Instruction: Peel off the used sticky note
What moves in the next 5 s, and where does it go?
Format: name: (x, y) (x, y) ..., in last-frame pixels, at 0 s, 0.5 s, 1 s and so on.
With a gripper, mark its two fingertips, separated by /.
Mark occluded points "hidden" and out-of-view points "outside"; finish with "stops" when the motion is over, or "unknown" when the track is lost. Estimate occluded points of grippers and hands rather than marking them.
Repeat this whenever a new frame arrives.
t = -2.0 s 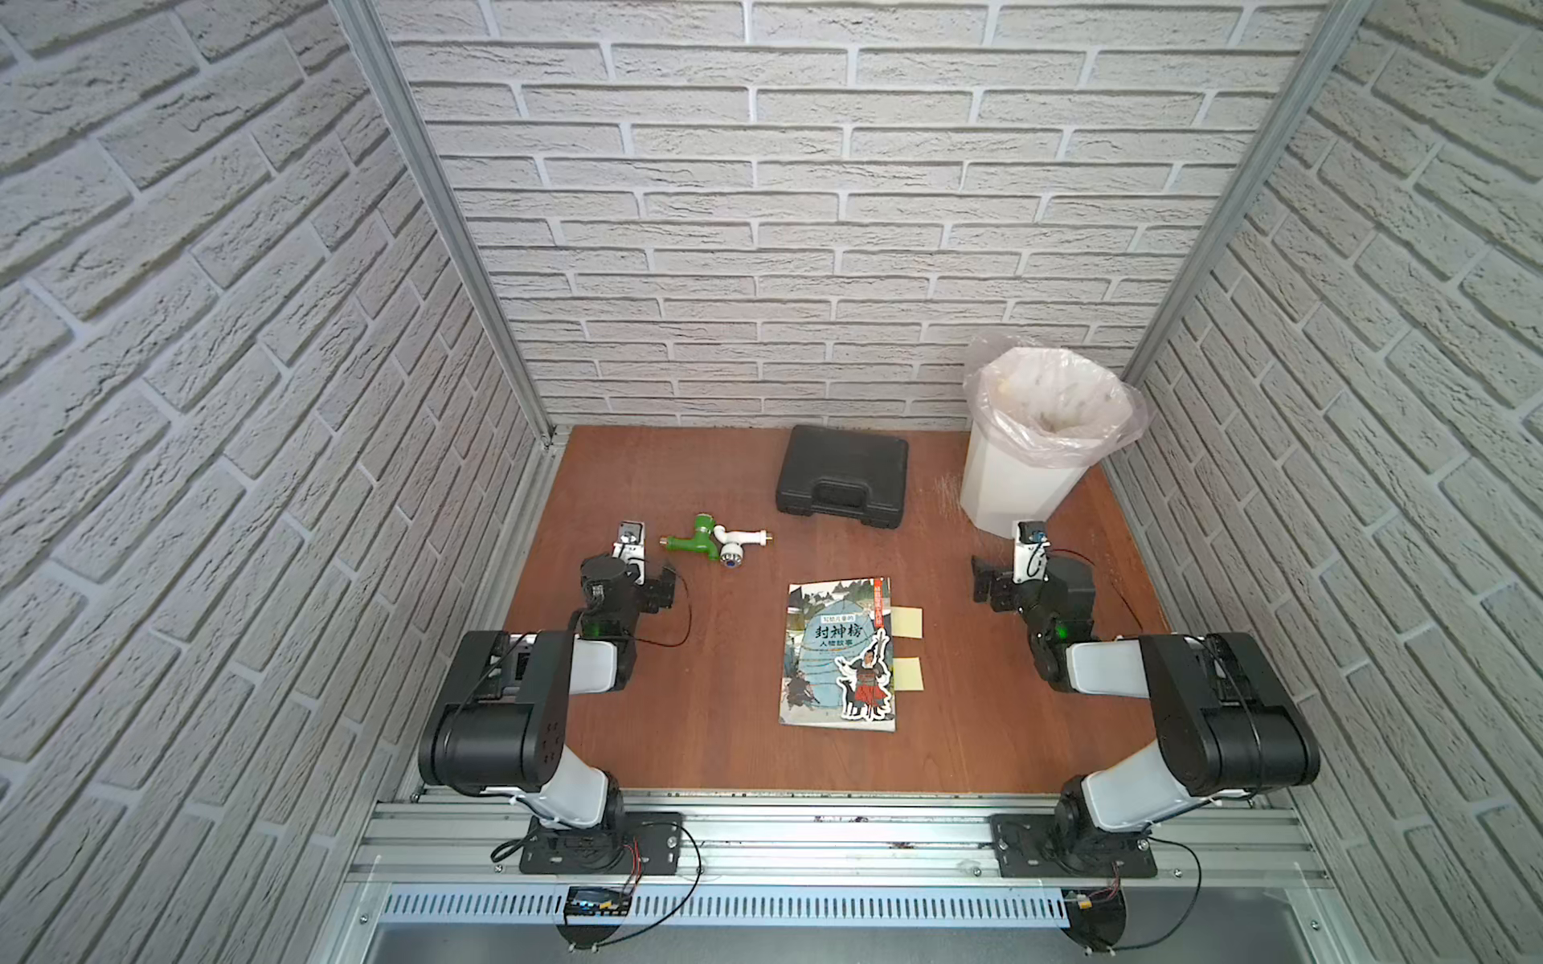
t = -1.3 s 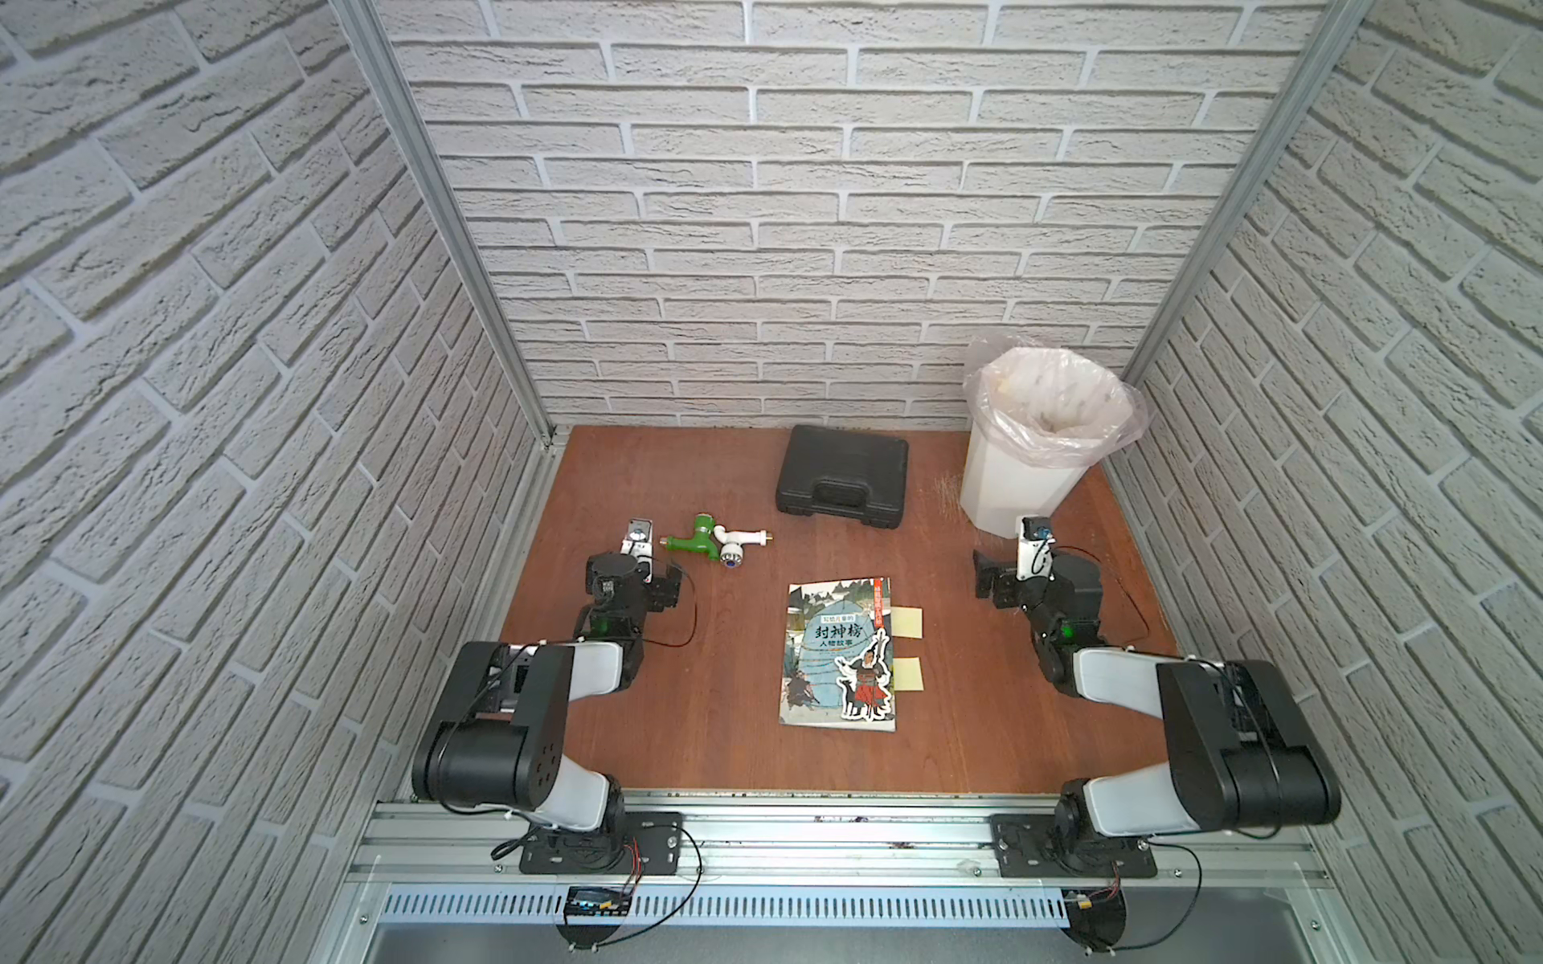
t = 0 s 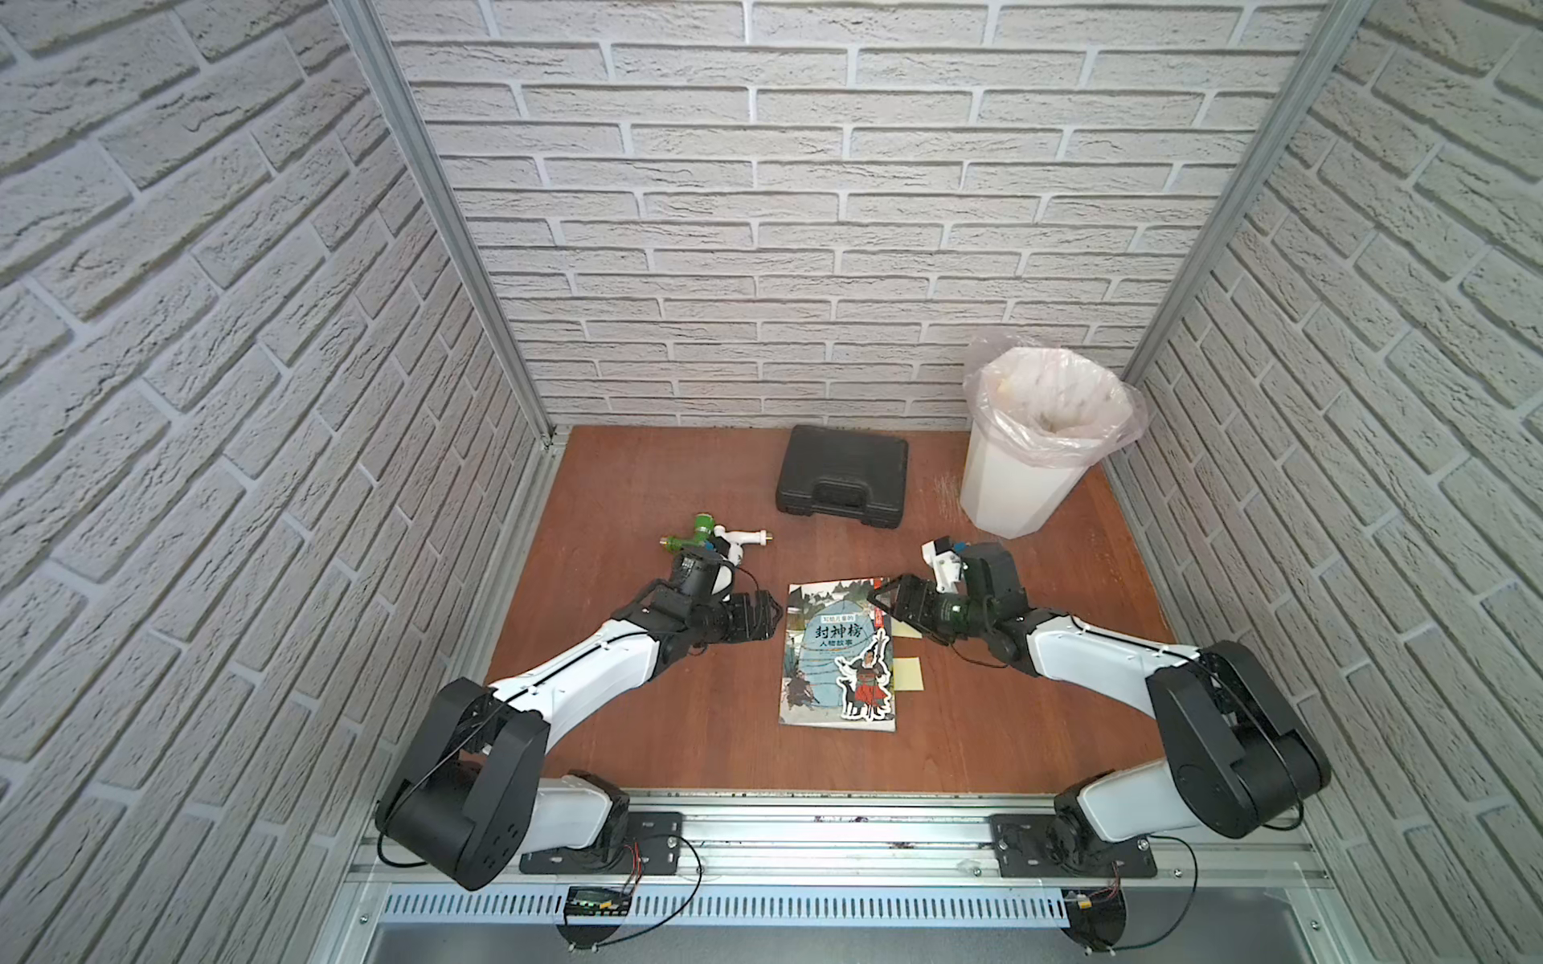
illustrated paperback book: (839, 653) (839, 653) (837, 651) (837, 651) (834, 648) (828, 647) (821, 646) (814, 649) (808, 650) stops
robot's left gripper: (730, 617)/(780, 612) (743, 640)/(793, 638) (750, 634)/(799, 633) (752, 632)/(800, 630) (751, 631)/(799, 630) (729, 620)/(778, 616) (686, 608)/(741, 604) (673, 615)/(729, 613) (713, 615)/(767, 628) (756, 618)/(809, 635) (781, 620)/(827, 631)
robot's right gripper: (869, 597)/(899, 615) (860, 606)/(893, 626) (857, 600)/(887, 621) (852, 594)/(880, 617) (839, 592)/(863, 615) (816, 589)/(839, 610) (759, 590)/(786, 611) (726, 596)/(757, 615) (717, 588)/(753, 606) (734, 587)/(772, 602) (814, 574)/(849, 596)

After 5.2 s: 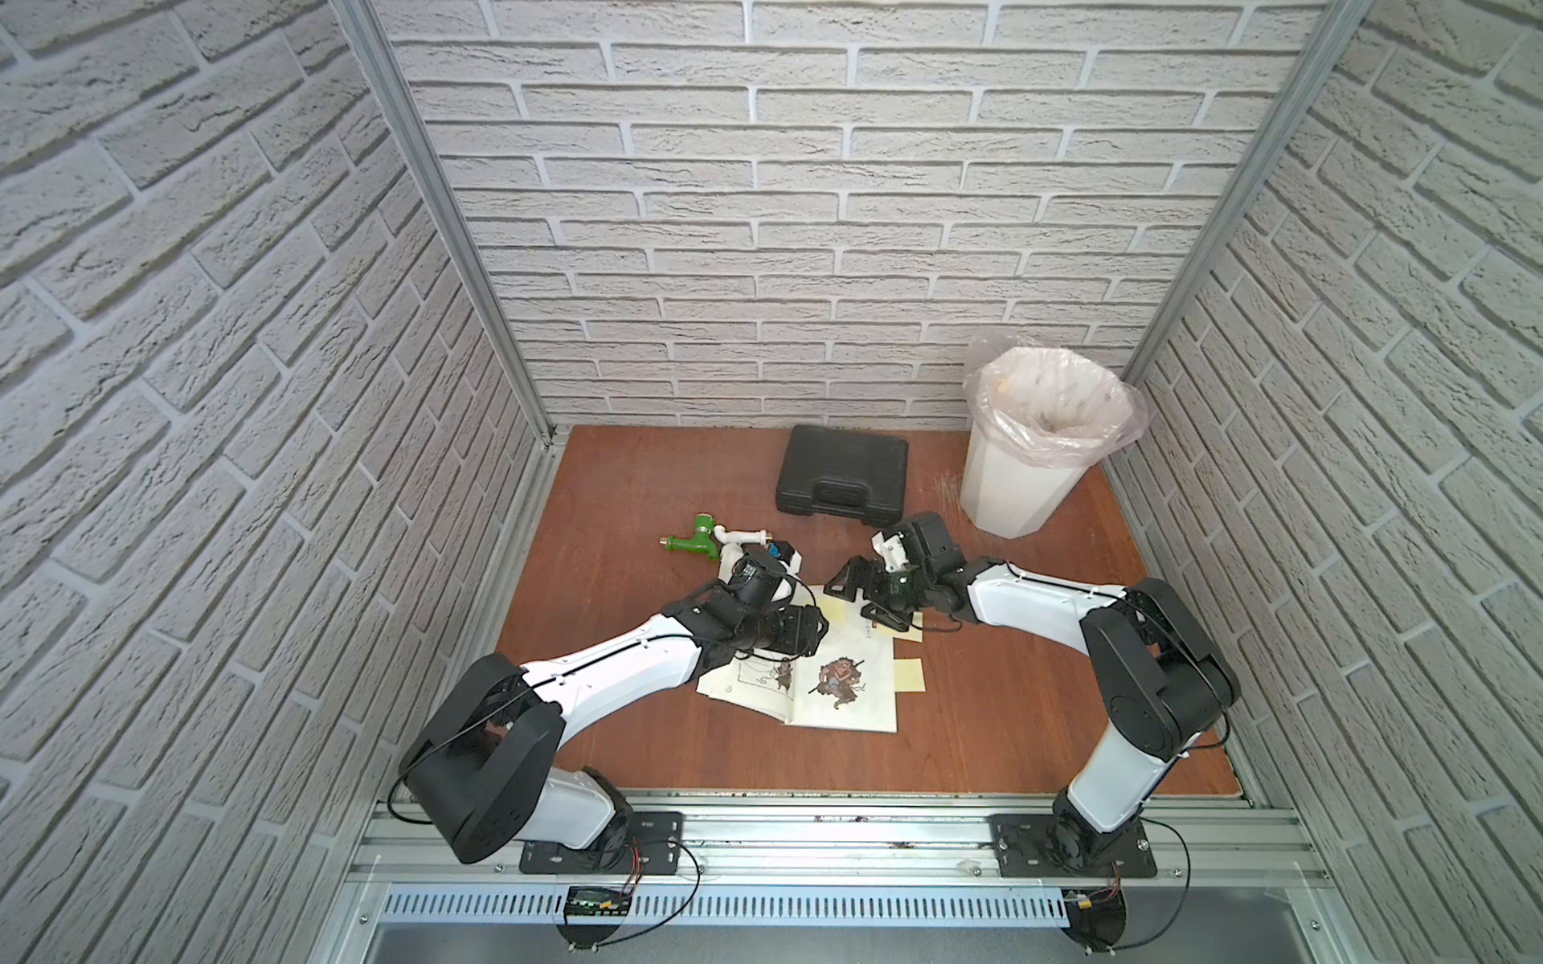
yellow sticky note: (825, 612) (825, 612) (825, 612) (824, 611) (821, 608) (820, 600) (821, 586) (851, 527) (948, 430) (1027, 380) hidden
robot's left gripper: (783, 620)/(827, 627) (783, 624)/(810, 626) (777, 638)/(797, 639) (777, 639)/(797, 640) (776, 639)/(796, 641) (774, 639)/(796, 641) (773, 636)/(806, 641) stops
robot's right gripper: (825, 590)/(861, 612) (826, 595)/(858, 615) (818, 601)/(846, 618) (814, 607)/(838, 622) (819, 614)/(827, 619) (822, 614)/(823, 615) (824, 597)/(825, 598) (845, 551)/(847, 552) (944, 446)/(946, 448) (1052, 383)/(1053, 385) (1043, 380)/(1065, 398)

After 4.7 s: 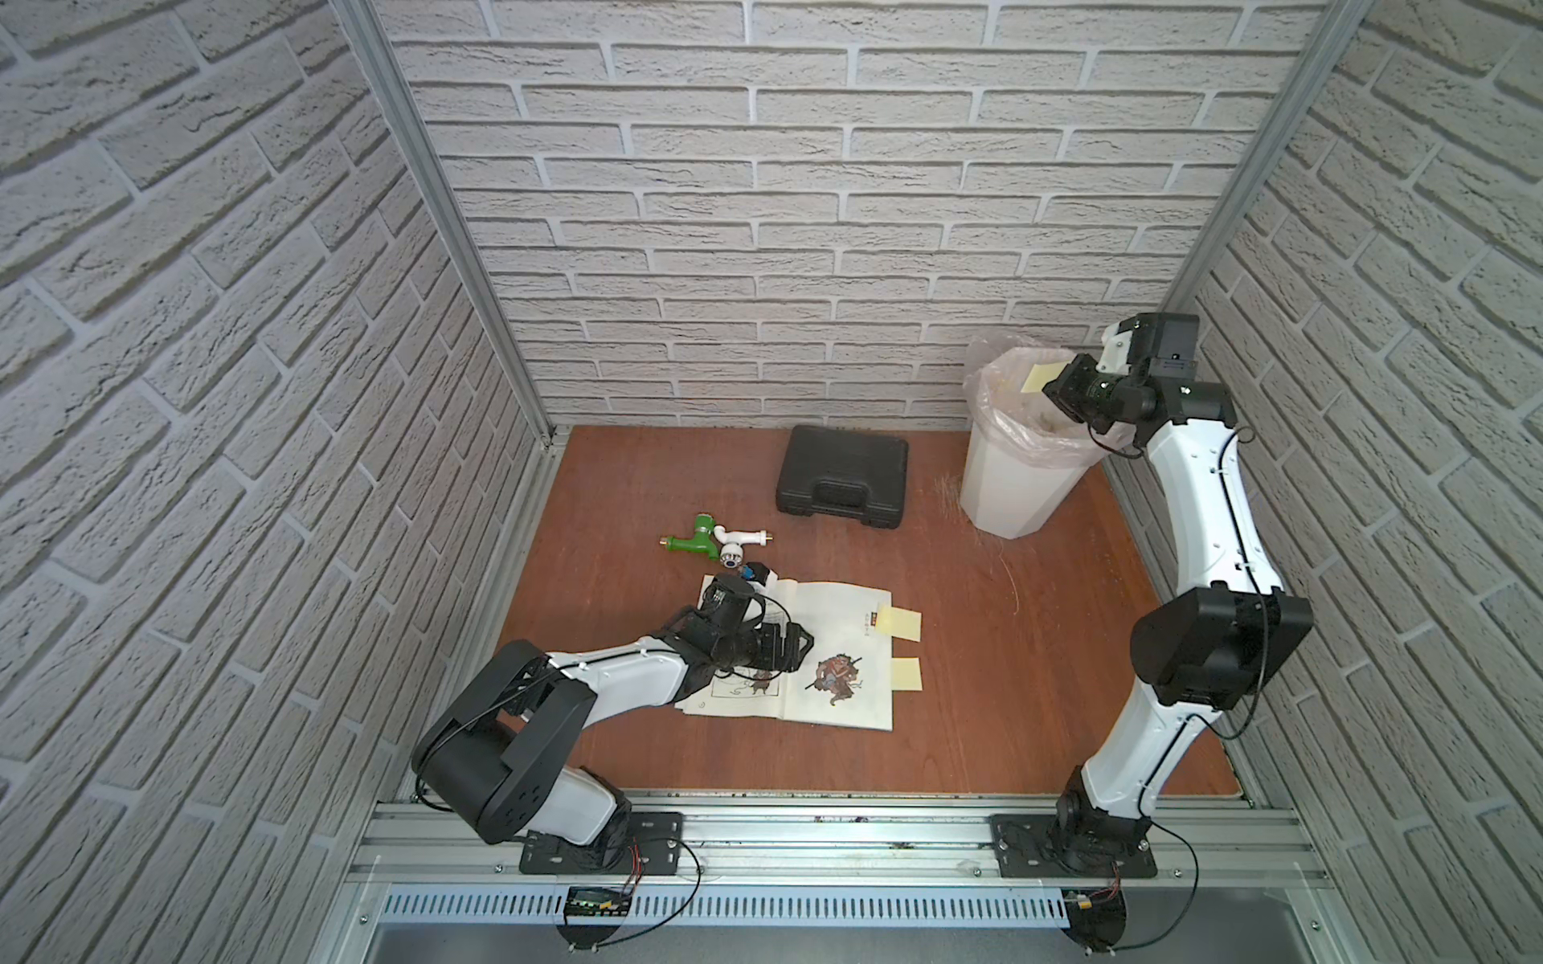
robot's left gripper: (765, 637)/(812, 642) (764, 641)/(812, 648) (780, 639)/(829, 651) (796, 640)/(844, 656) (824, 638)/(866, 652) (865, 628)/(894, 638) (869, 632)/(897, 639) (871, 628)/(892, 632) (863, 625)/(880, 628) stops
robot's right gripper: (1050, 386)/(1052, 389) (1042, 380)/(1068, 401) (1011, 410)/(1039, 428) (918, 562)/(946, 572) (919, 629)/(947, 640) (913, 643)/(941, 657) (911, 640)/(937, 654) (903, 629)/(928, 643) (897, 621)/(920, 636) (896, 621)/(915, 635) (908, 640)/(909, 642)

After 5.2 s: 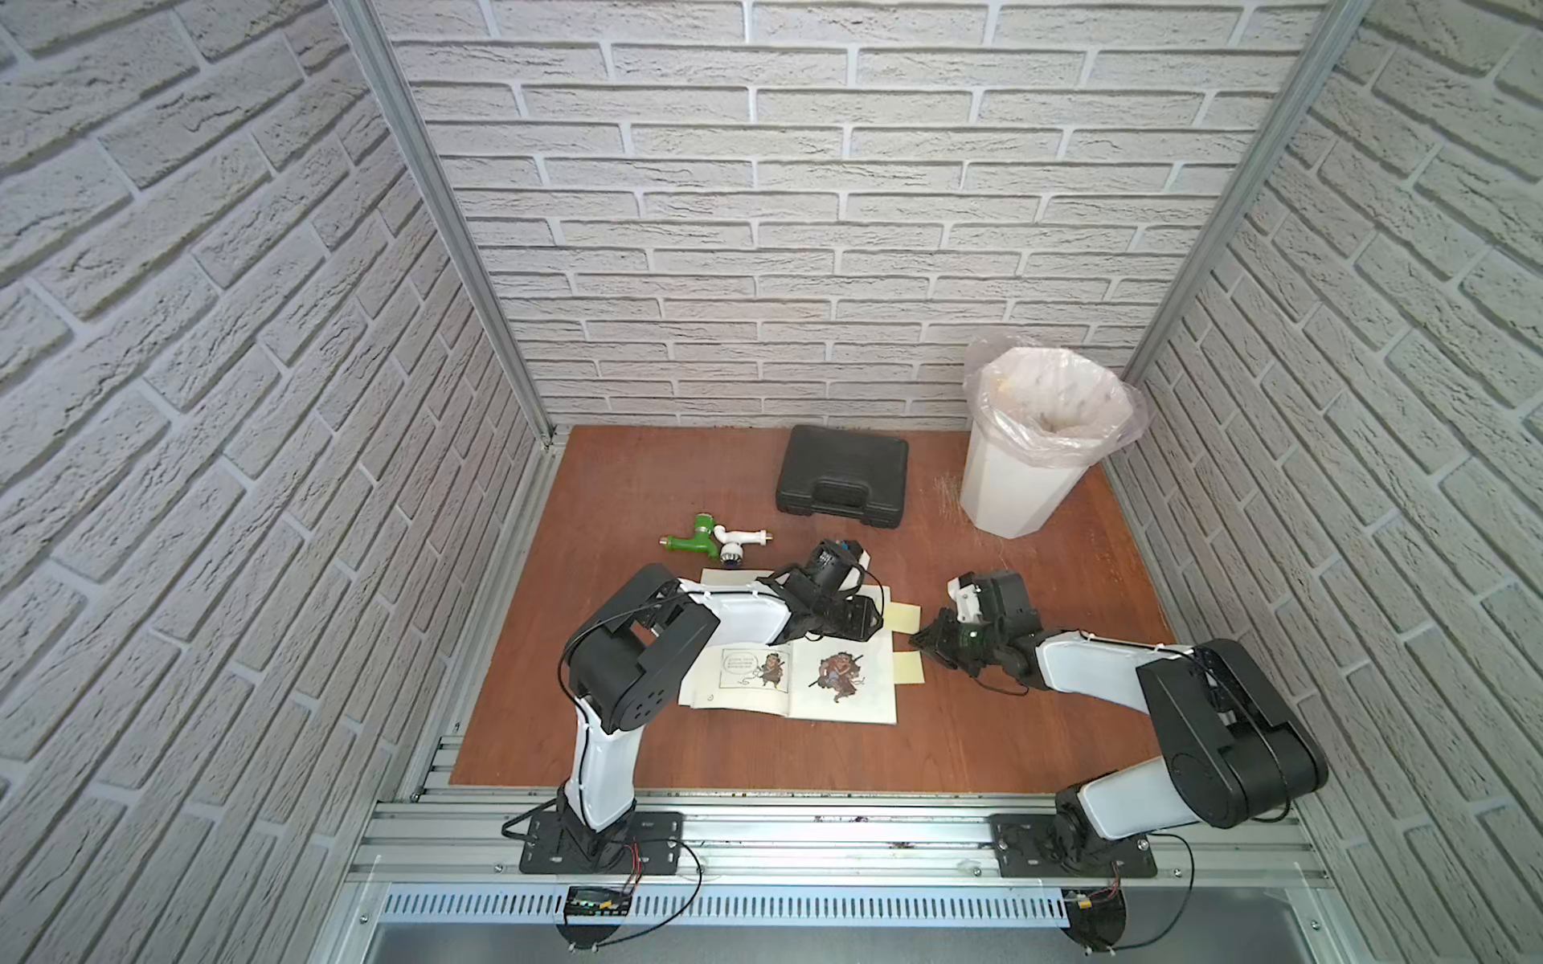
yellow sticky note: (899, 617) (899, 617) (899, 617) (893, 613) (887, 612) (887, 608) (896, 601) (907, 595) (917, 589) (975, 513) (1046, 419)
robot's right gripper: (910, 642)/(912, 643) (913, 627)/(926, 635) (907, 621)/(925, 631) (895, 609)/(909, 619) (895, 611)/(908, 621) (899, 614)/(913, 624) (910, 614)/(926, 625) (914, 598)/(925, 608) (926, 589)/(927, 590) (978, 518)/(979, 518) (1067, 407)/(1069, 408)

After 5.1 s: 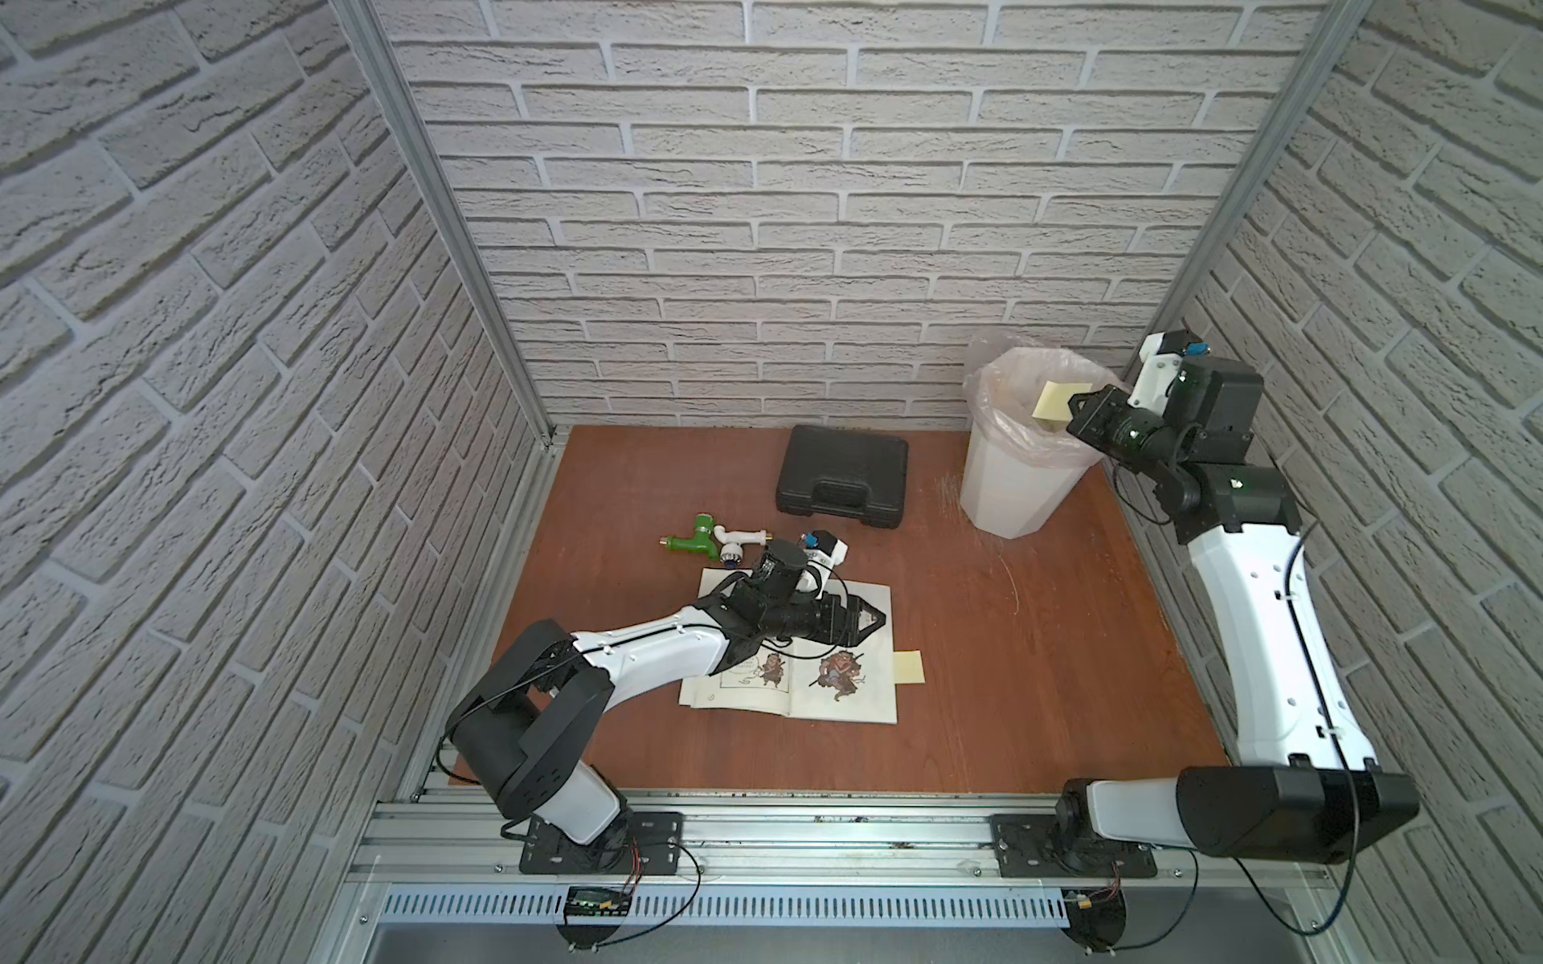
robot's left gripper: (847, 614)/(885, 621) (834, 617)/(876, 630) (820, 622)/(864, 639) (796, 637)/(844, 652) (774, 651)/(823, 663) (765, 655)/(814, 663) (754, 668)/(802, 674) (758, 663)/(806, 669) stops
robot's right gripper: (1075, 400)/(1076, 401) (1081, 373)/(1093, 380) (1057, 394)/(1091, 415) (1019, 470)/(1048, 493) (959, 593)/(988, 610) (901, 647)/(932, 660) (881, 659)/(914, 671) (875, 657)/(908, 670) (867, 656)/(899, 669) (865, 654)/(896, 668) (855, 649)/(884, 664)

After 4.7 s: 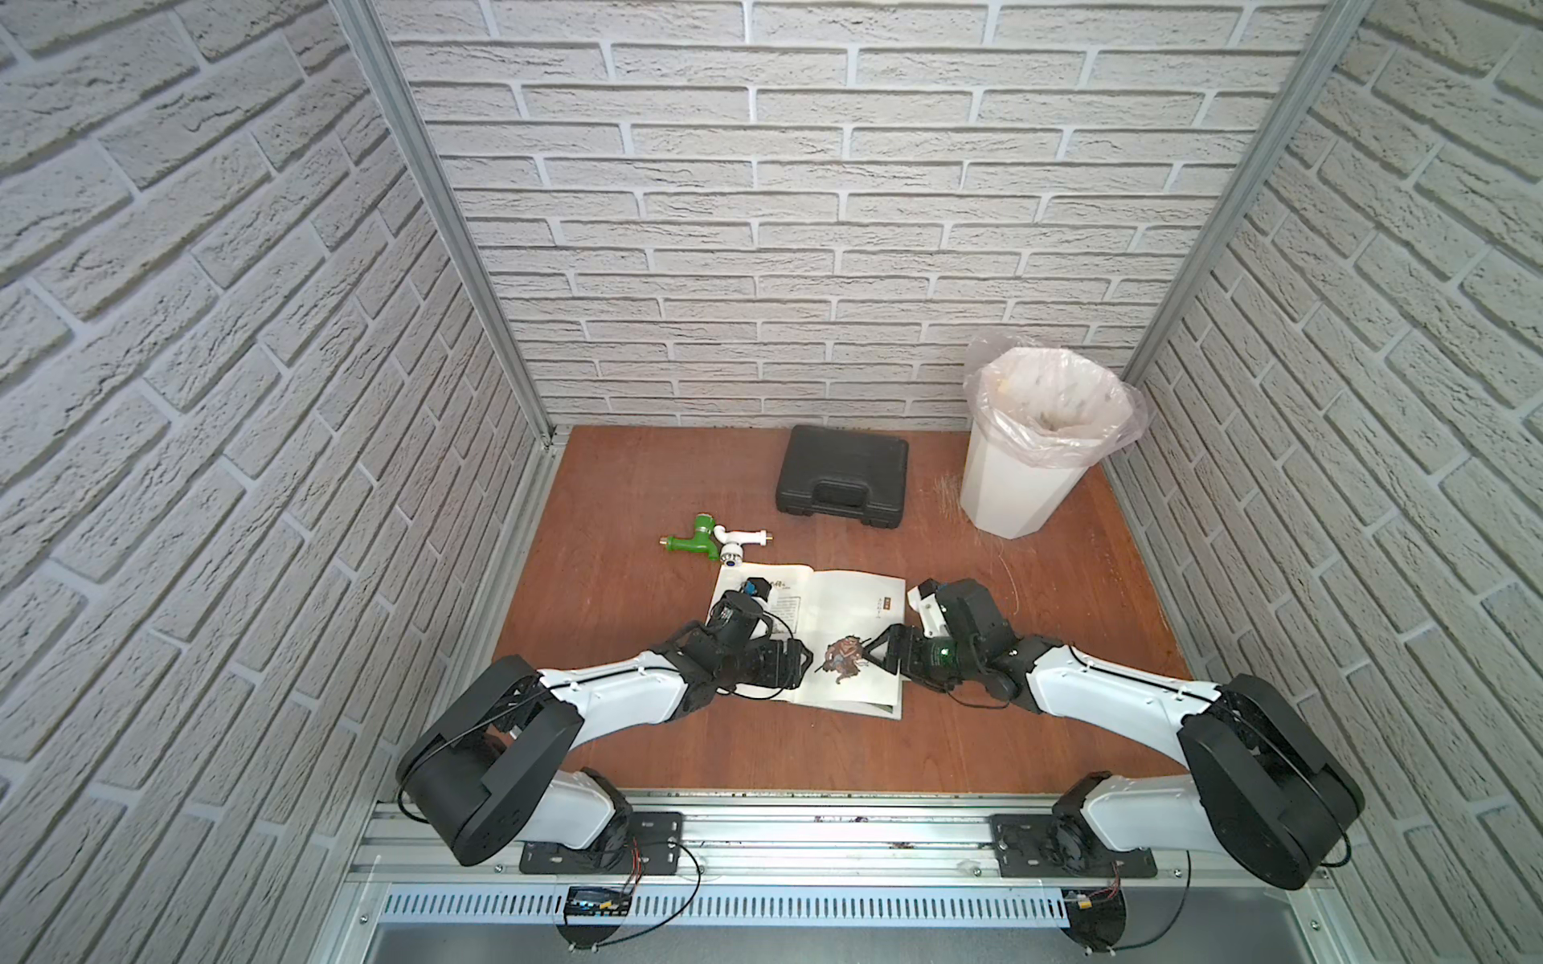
robot's left gripper: (765, 655)/(811, 660) (763, 659)/(808, 663) (749, 653)/(793, 652) (710, 655)/(758, 653) (708, 658)/(757, 659) (767, 658)/(806, 661) (791, 645)/(821, 647) (789, 657)/(817, 660) stops
robot's right gripper: (863, 655)/(894, 668) (847, 641)/(874, 657) (805, 614)/(829, 631) (753, 588)/(780, 603) (742, 598)/(769, 613) (741, 599)/(766, 612) (752, 594)/(777, 608) (782, 552)/(808, 567) (820, 560)/(848, 575) (846, 636)/(877, 649) (830, 654)/(859, 667)

